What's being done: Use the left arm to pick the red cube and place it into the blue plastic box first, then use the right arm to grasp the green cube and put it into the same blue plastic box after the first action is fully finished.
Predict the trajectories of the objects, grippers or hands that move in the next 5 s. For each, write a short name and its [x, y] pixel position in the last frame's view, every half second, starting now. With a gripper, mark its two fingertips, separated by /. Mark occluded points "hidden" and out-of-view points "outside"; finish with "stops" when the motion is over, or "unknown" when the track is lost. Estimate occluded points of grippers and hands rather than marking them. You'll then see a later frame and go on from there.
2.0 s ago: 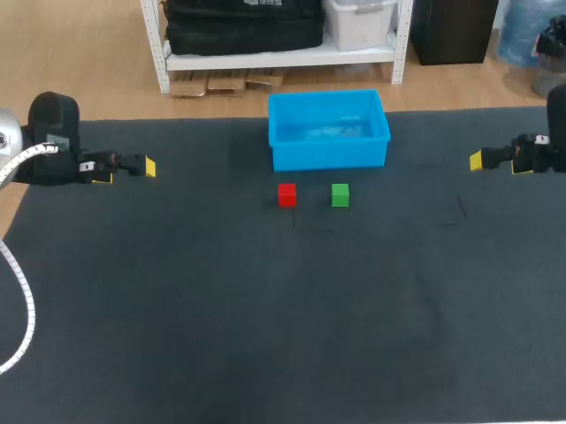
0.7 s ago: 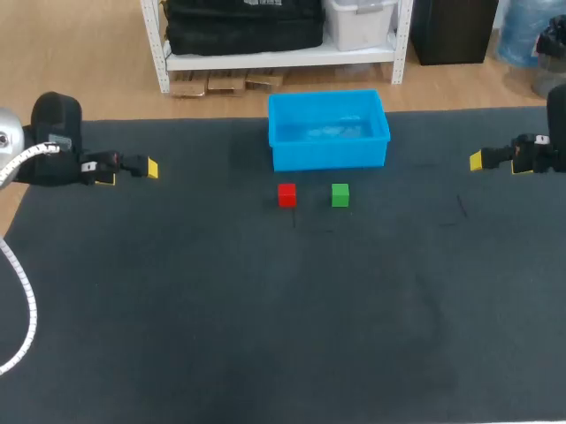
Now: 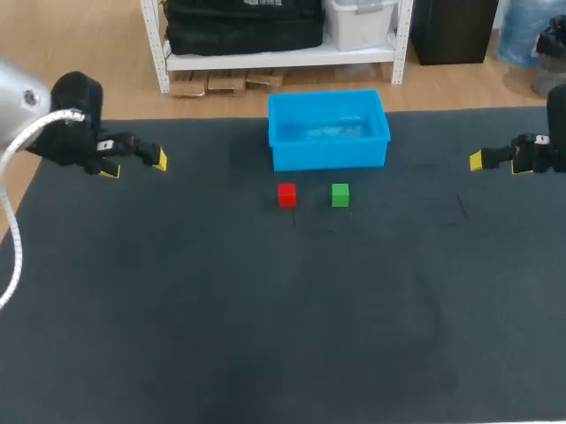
robot's left gripper: [117, 173]/[160, 167] [126, 168]/[173, 164] [135, 168]/[185, 165] [152, 162]/[203, 161] [170, 149]/[222, 149] [188, 135]/[240, 137] [202, 131]/[254, 131] [218, 130]/[268, 129] [234, 134]/[284, 135] [243, 142]/[293, 143] [247, 154]/[296, 154]

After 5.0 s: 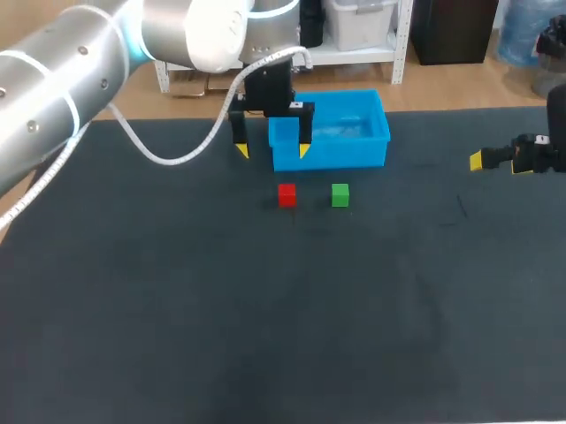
robot's left gripper: [247, 154]/[296, 154] [253, 167]/[302, 169] [255, 177]/[303, 177] [256, 180]/[303, 178] [254, 186]/[301, 186] [258, 190]/[304, 191] [258, 190]/[304, 191] [259, 197]/[304, 198] [259, 202]/[305, 202] [260, 202]/[305, 200] [270, 203]/[296, 202]

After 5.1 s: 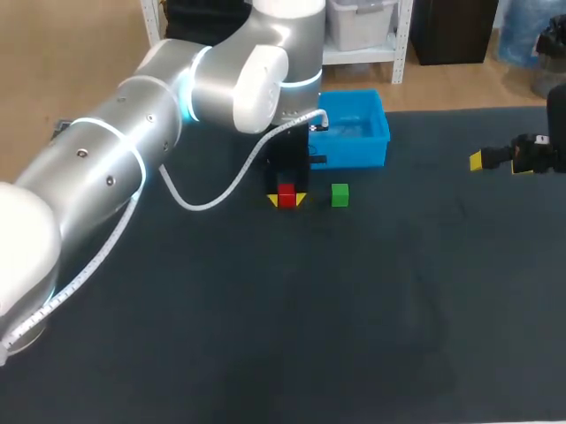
red cube: [287, 195] [286, 187] [285, 179] [285, 171] [284, 155] [283, 138] [281, 119] [285, 106] [291, 93] [296, 81] [298, 79]
robot's left gripper: [273, 203]/[293, 202] [276, 202]/[291, 202] [275, 196]/[291, 195] [274, 180]/[290, 179] [274, 164]/[290, 163] [272, 148]/[289, 147] [272, 128]/[289, 128] [274, 108]/[291, 108] [280, 96]/[296, 97] [287, 88]/[303, 89] [291, 84]/[307, 84]

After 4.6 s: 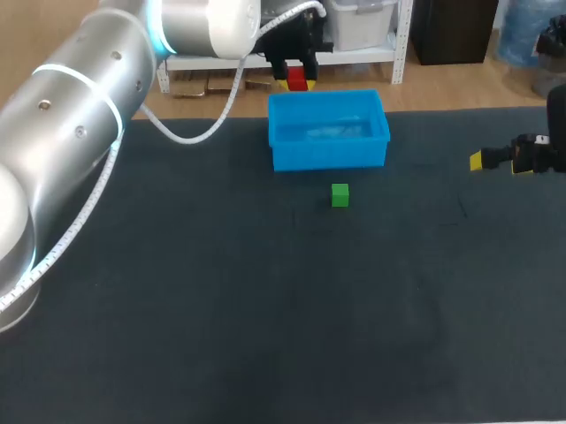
red cube: [297, 79] [299, 79] [299, 82] [300, 94] [299, 103] [304, 120] [314, 140] stops
robot's left gripper: [289, 86]/[305, 86] [292, 85]/[308, 85] [293, 89]/[309, 89] [294, 102]/[310, 102] [293, 110]/[308, 110] [288, 113]/[311, 114] [279, 111]/[321, 112] [278, 96]/[321, 98] [272, 84]/[315, 86] [265, 78]/[307, 79] [248, 79]/[290, 81]

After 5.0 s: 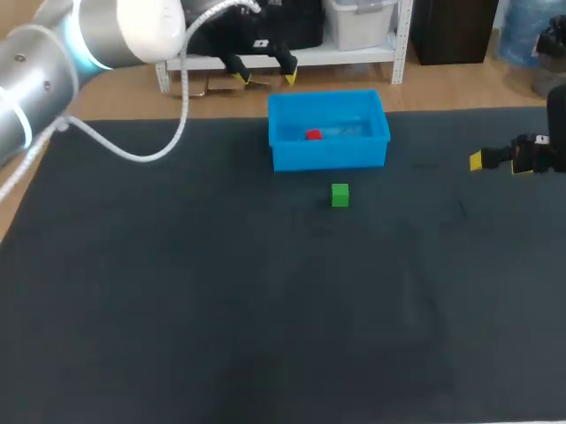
robot's left gripper: [248, 79]/[290, 81] [233, 90]/[274, 93] [223, 100]/[263, 104] [214, 110]/[253, 115] [202, 127]/[240, 134] [200, 134]/[234, 141] [195, 142]/[228, 149] stops

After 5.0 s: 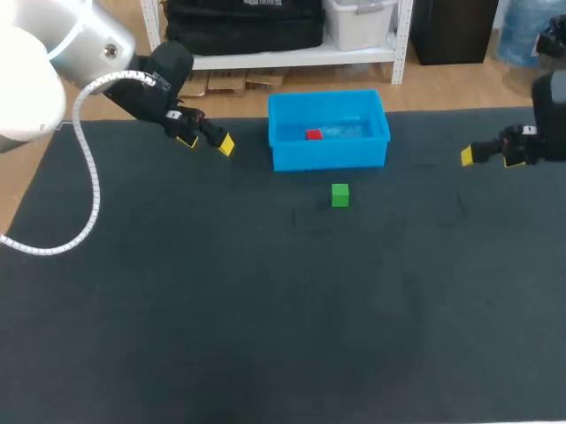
robot's right gripper: [464, 162]/[504, 163] [458, 160]/[501, 160] [450, 158]/[498, 155] [437, 154]/[488, 151] [429, 154]/[480, 150] [419, 154]/[471, 150] [403, 151]/[455, 147] [383, 153]/[434, 150] [362, 156]/[412, 152] [346, 156]/[396, 151] [331, 156]/[381, 151]

